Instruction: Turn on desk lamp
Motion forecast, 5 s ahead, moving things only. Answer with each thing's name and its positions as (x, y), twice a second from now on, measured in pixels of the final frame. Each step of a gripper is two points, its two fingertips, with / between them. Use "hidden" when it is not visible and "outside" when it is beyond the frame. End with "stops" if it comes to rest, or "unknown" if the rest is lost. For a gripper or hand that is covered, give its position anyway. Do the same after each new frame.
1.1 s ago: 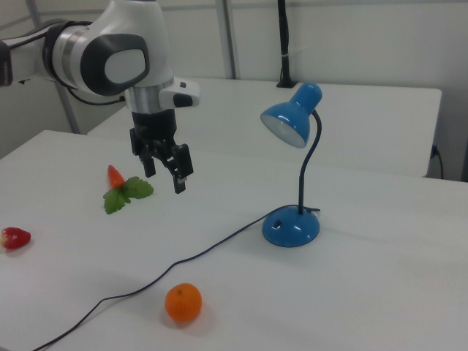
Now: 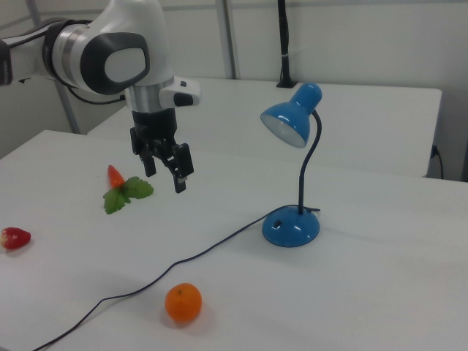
gripper: (180, 192)/(153, 178) (183, 196)/(165, 186) (194, 183)/(194, 183) (214, 179)/(213, 179) (236, 183)/(236, 183) (253, 192)/(253, 192) (262, 196)/(262, 195) (269, 199)/(269, 199) (271, 210)/(271, 210) (272, 216)/(272, 216) (274, 221)/(274, 221)

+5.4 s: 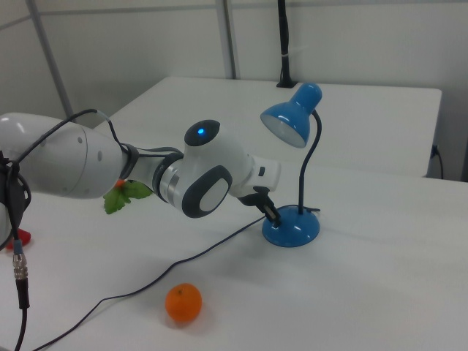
gripper: (277, 219)/(277, 219) (279, 220)/(279, 220) (281, 221)/(281, 221) (282, 222)/(281, 221) (283, 221)/(283, 221) (283, 221)/(283, 221) (274, 219)/(273, 219) (236, 214)/(236, 214) (201, 211)/(199, 210) (174, 203)/(161, 195) (181, 192)/(151, 177)

